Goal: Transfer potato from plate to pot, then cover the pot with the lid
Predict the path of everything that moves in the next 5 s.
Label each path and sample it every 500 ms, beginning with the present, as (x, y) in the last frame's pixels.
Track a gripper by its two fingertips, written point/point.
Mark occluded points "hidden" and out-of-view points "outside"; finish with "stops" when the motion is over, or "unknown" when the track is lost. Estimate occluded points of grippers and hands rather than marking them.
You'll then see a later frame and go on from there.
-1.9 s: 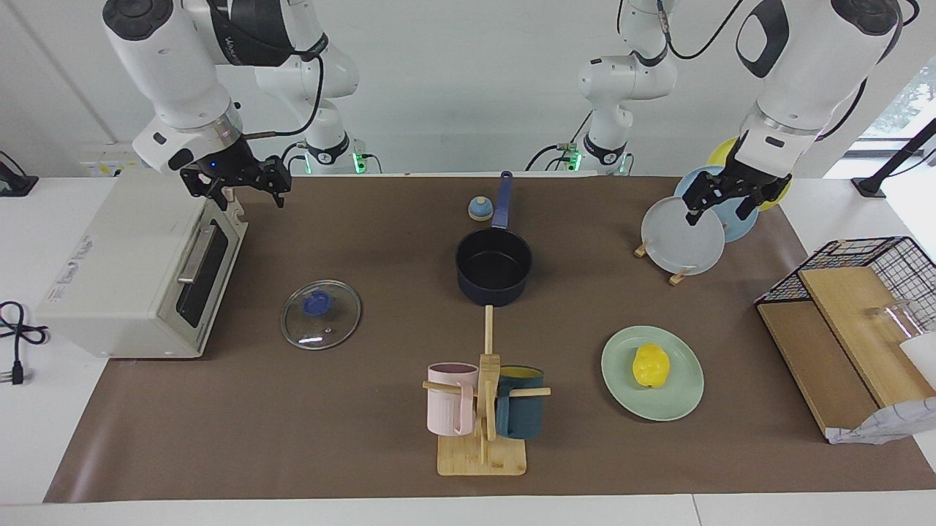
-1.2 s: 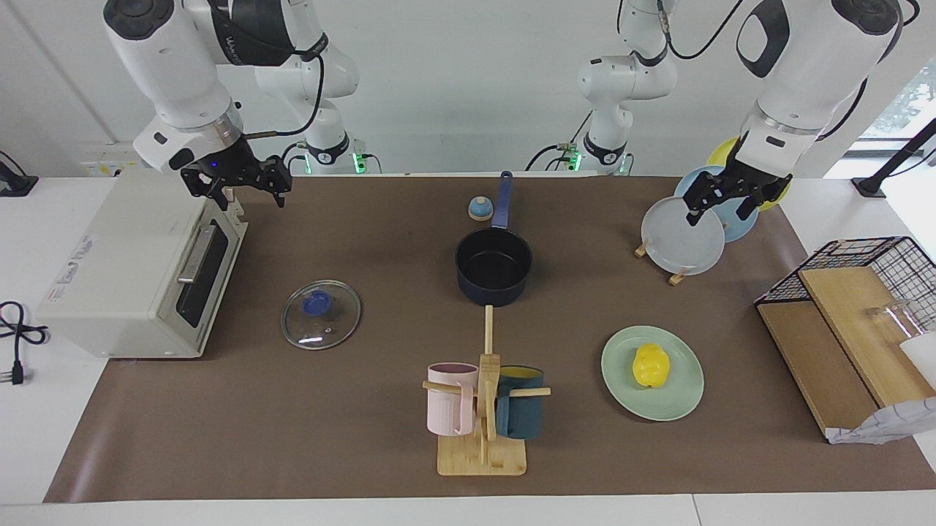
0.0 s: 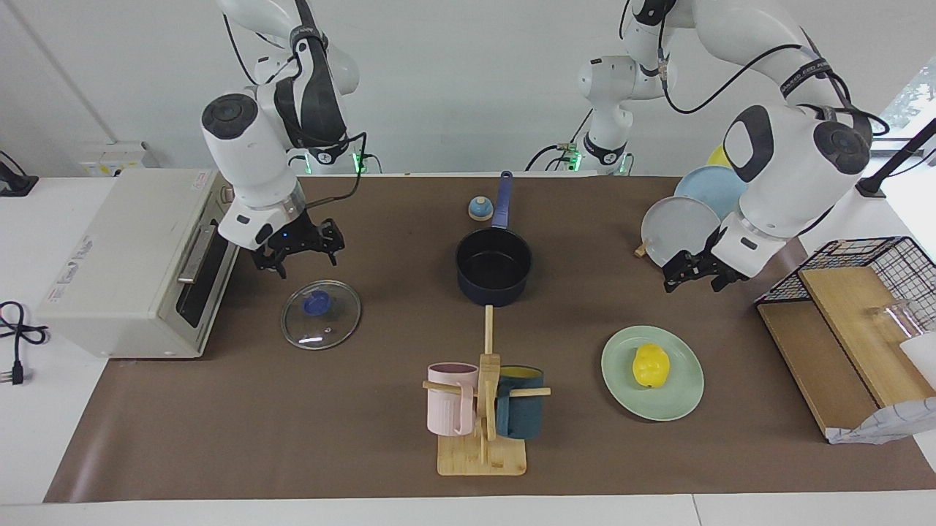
yellow potato: (651, 365) (651, 365) (651, 365) (651, 365) (651, 367) (649, 370) (651, 369) (655, 358) (652, 314) (592, 243) (521, 229)
glass lid with blue knob: (320, 314) (320, 314) (320, 314) (320, 314) (320, 314) (320, 314) (319, 314) (319, 314) (320, 306) (316, 269) (301, 246)
robot's left gripper: (671, 289)/(715, 287) (660, 318)/(704, 319) (641, 339)/(683, 342) (637, 352)/(680, 357) (639, 362)/(684, 370) (629, 367)/(673, 377) (631, 368)/(670, 377) (639, 364)/(670, 370) (641, 312)/(673, 315) (577, 245)/(609, 244) (501, 235)/(529, 232)
robot's right gripper: (285, 275)/(331, 263) (299, 297)/(341, 285) (298, 304)/(338, 293) (299, 307)/(338, 296) (298, 315)/(336, 305) (299, 313)/(334, 304) (301, 313)/(333, 305) (303, 313)/(331, 306) (304, 308)/(332, 300) (301, 269)/(333, 258) (280, 239)/(314, 228)

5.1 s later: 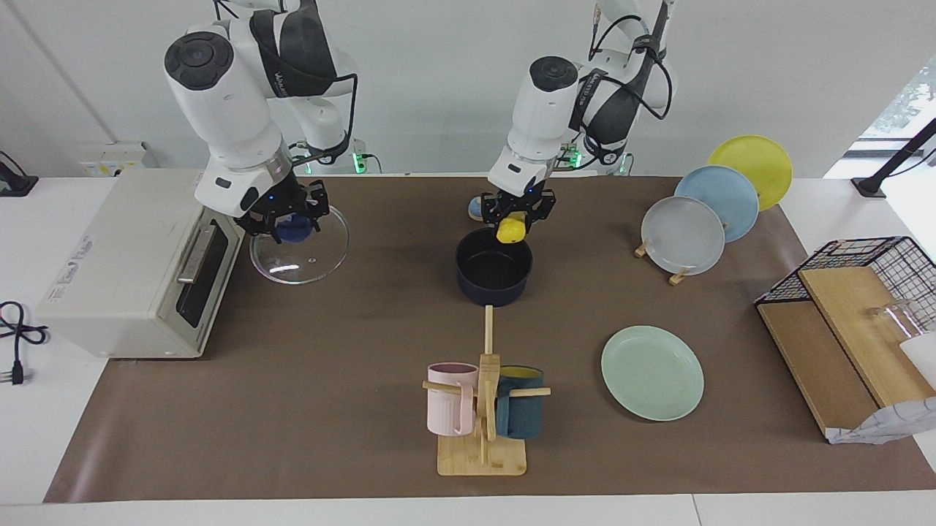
yellow potato: (510, 228) (506, 242) (504, 253) (499, 259) stops
glass lid with blue knob: (298, 243) (300, 244) (300, 244) (300, 244) (300, 244) (300, 244) (300, 244) (300, 244) (374, 248) (450, 252) (486, 256)
robot's left gripper: (495, 235)/(523, 232) (491, 249)/(517, 246) (489, 260)/(515, 257) (483, 265)/(508, 262) (480, 268)/(505, 265) (480, 269)/(505, 266) (477, 269)/(507, 266) (494, 261)/(532, 255) (563, 216)/(607, 214) (621, 217)/(666, 220) (671, 219)/(716, 223)
robot's right gripper: (280, 239)/(315, 229) (280, 240)/(315, 230) (280, 240)/(315, 231) (280, 240)/(315, 231) (280, 240)/(315, 231) (280, 240)/(315, 231) (280, 240)/(315, 231) (280, 240)/(315, 231) (318, 243)/(352, 233) (466, 244)/(495, 237) (472, 254)/(500, 247)

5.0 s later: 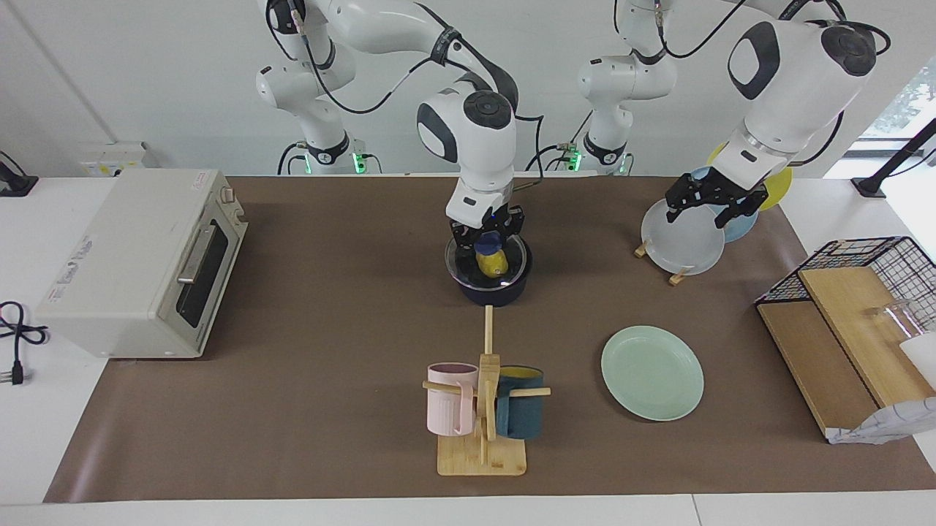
robot's left gripper: (672, 219)/(717, 223) (683, 221)/(728, 225) (687, 223)/(732, 226) (690, 221)/(736, 222) (703, 201)/(753, 199) (700, 196)/(750, 194) (704, 196)/(754, 193) (696, 203)/(746, 201) stops
robot's right gripper: (473, 254)/(500, 248) (482, 252)/(509, 245) (481, 253)/(507, 247) (483, 255)/(509, 249) (482, 255)/(509, 249) (481, 255)/(508, 250) (476, 256)/(507, 250) (468, 257)/(507, 249) (463, 239)/(504, 232) (408, 215)/(455, 212) (295, 198)/(347, 199)

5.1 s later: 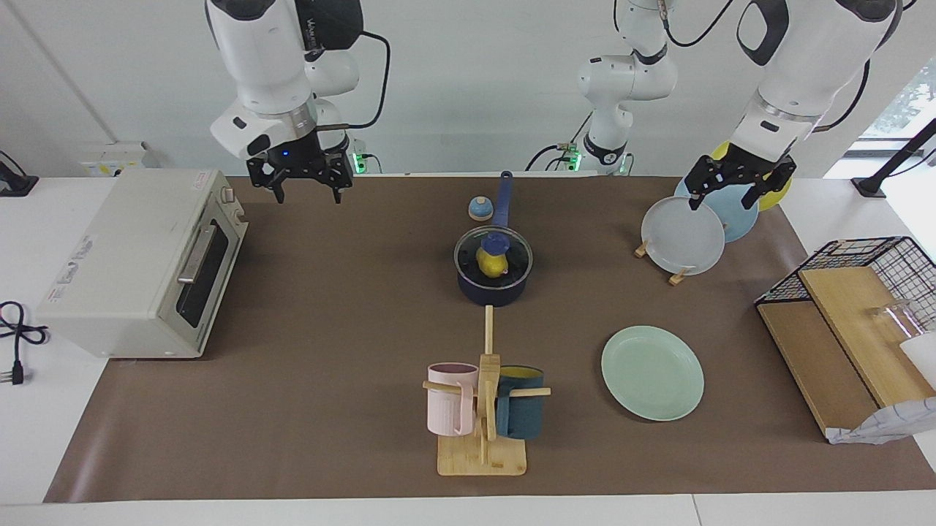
robot's right gripper: (283, 200)/(335, 201) (253, 209)/(306, 208) (232, 210)/(285, 211) (235, 210)/(288, 210) (233, 210)/(286, 210) (216, 211)/(269, 214) stops

